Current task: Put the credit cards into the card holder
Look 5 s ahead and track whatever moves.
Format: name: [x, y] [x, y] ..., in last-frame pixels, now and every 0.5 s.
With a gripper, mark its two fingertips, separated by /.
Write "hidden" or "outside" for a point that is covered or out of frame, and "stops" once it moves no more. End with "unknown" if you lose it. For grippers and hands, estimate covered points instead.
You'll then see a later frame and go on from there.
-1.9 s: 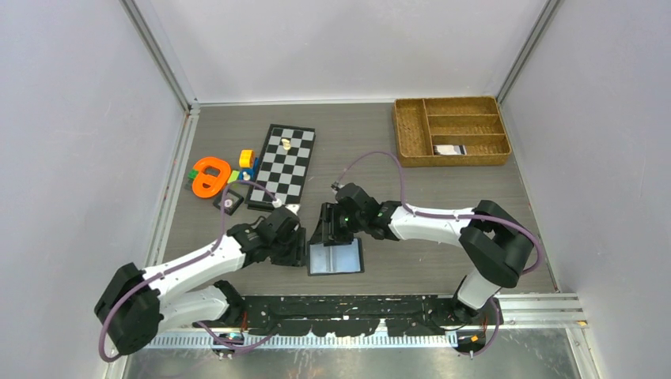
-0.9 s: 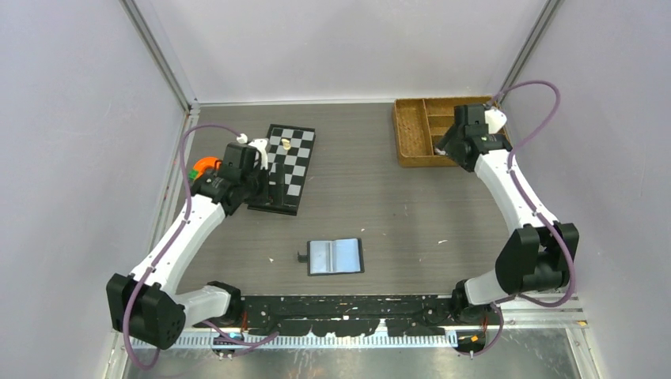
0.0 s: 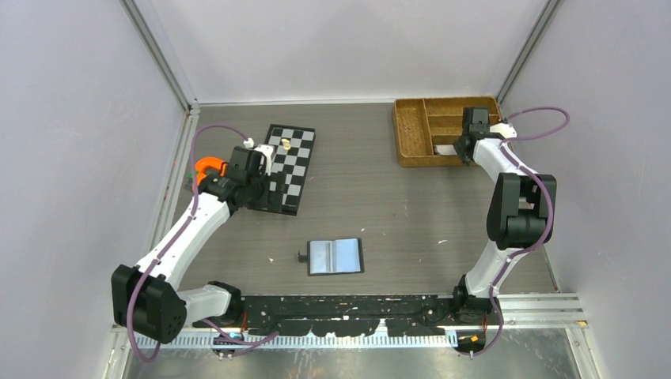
robot's right gripper: [462, 151]/[464, 155] [463, 151]/[465, 155] [463, 154]/[463, 154] [468, 150]/[468, 150] [470, 150]/[470, 150] [470, 149]/[470, 150] [469, 149]/[470, 151] [468, 148]/[469, 151] [467, 151]/[468, 153] [469, 148]/[469, 148] [474, 139]/[475, 139]

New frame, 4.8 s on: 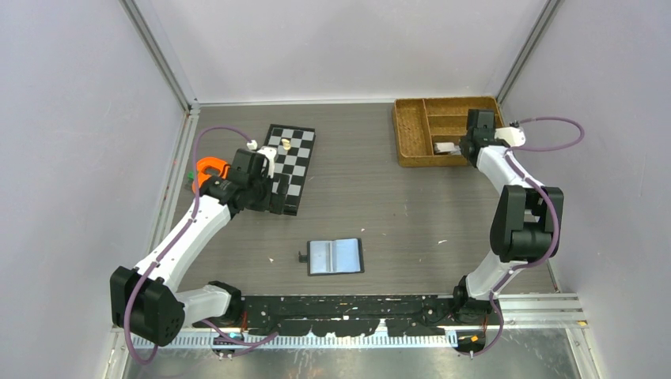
robot's right gripper: [470, 146]/[470, 147] [474, 142]/[475, 142] [480, 145]/[481, 147] [469, 147]/[473, 151] [456, 149]/[463, 163] [452, 144]/[458, 159] [449, 139]/[454, 155] [450, 144]/[455, 160] [448, 146]/[453, 161] [446, 146]/[451, 161] [447, 147]/[449, 156]

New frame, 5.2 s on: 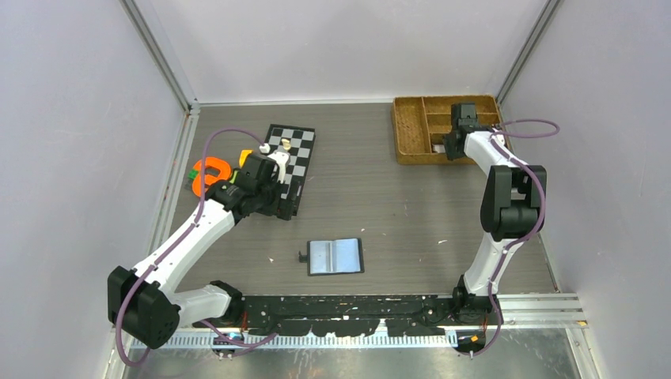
wicker divided tray: [450, 130] [449, 129] [449, 129] [449, 129] [449, 129] [449, 129] [449, 129] [438, 137] [417, 153] [396, 169] [392, 168]
white credit card: [446, 149] [445, 146] [445, 145] [445, 146] [445, 146] [445, 146] [445, 146] [438, 155] [427, 172] [415, 190] [415, 184]
robot's left gripper: [263, 203]/[292, 211] [262, 202]/[291, 210] [262, 202]/[291, 211] [262, 202]/[291, 210] [262, 202]/[291, 211] [262, 203]/[291, 211] [259, 201]/[288, 209] [259, 202]/[288, 209] [260, 202]/[289, 209] [276, 196]/[302, 201] [320, 169]/[341, 172]
robot's right gripper: [447, 146]/[449, 154] [448, 146]/[450, 151] [450, 148]/[450, 148] [453, 147]/[453, 147] [449, 147]/[449, 147] [449, 137]/[459, 148] [402, 115]/[415, 121] [389, 136]/[392, 137] [372, 159]/[372, 159] [371, 190]/[392, 188] [425, 187]/[447, 200]

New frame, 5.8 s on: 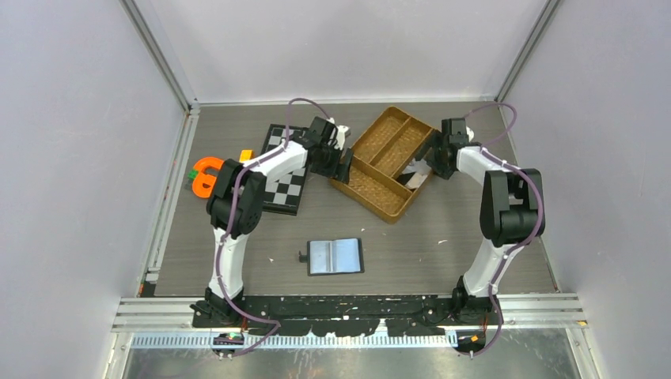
robot's right gripper: [416, 160]/[433, 172] [420, 152]/[441, 162] [408, 169]/[431, 176] [411, 175]/[435, 181] [415, 174]/[437, 179] [406, 181]/[429, 188] [413, 182]/[434, 194] [418, 178]/[437, 189] [424, 180]/[435, 187] [426, 179]/[433, 183] [425, 176]/[430, 179]

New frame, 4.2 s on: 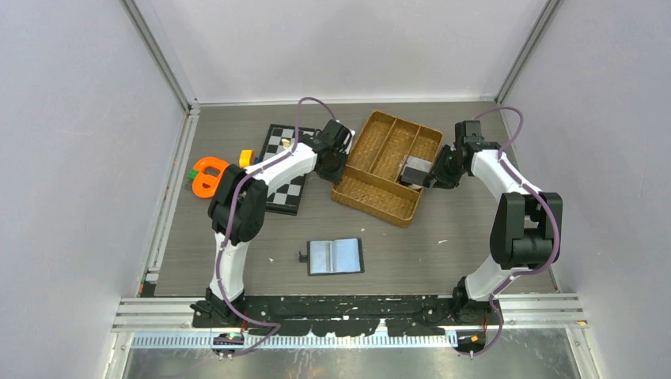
black credit card: [413, 176] [413, 175] [415, 175] [418, 169] [398, 165] [374, 175] [362, 189] [358, 177] [365, 155] [370, 158] [374, 163]
robot's left gripper: [336, 181]/[338, 182] [336, 182]/[338, 182] [336, 181]/[338, 182] [333, 180]/[342, 183] [331, 153]/[351, 161] [347, 165]/[360, 177] [356, 198]/[356, 198] [351, 187]/[352, 187] [362, 164]/[362, 164] [367, 168]/[367, 168] [365, 168]/[370, 169]
robot's right gripper: [427, 181]/[434, 185] [424, 177]/[431, 182] [429, 175]/[431, 176] [429, 167]/[429, 167] [419, 151]/[419, 151] [374, 170]/[374, 170] [373, 177]/[373, 177] [389, 155]/[397, 158] [380, 158]/[381, 160] [376, 151]/[375, 152] [377, 157]/[377, 157]

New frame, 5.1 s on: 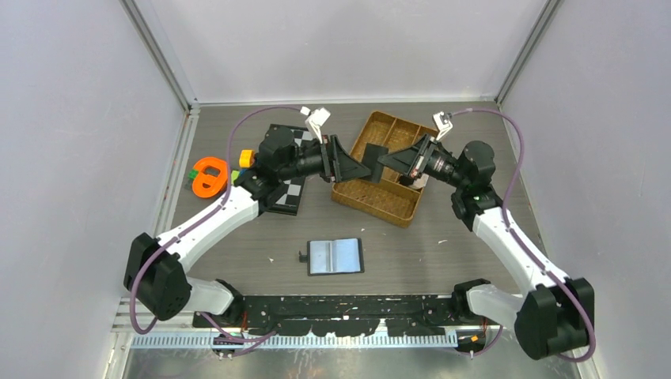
black credit card: [374, 163] [364, 193] [354, 223] [345, 247] [342, 249] [339, 251] stops
robot's left gripper: [363, 169]/[370, 170] [315, 214]/[335, 214] [290, 249]/[313, 247] [291, 259]/[307, 257] [294, 259]/[302, 258] stops
robot's right gripper: [379, 159]/[379, 159] [383, 207]/[383, 207] [359, 234]/[359, 234] [346, 244]/[346, 244] [343, 244]/[343, 244] [342, 247]/[342, 247] stops

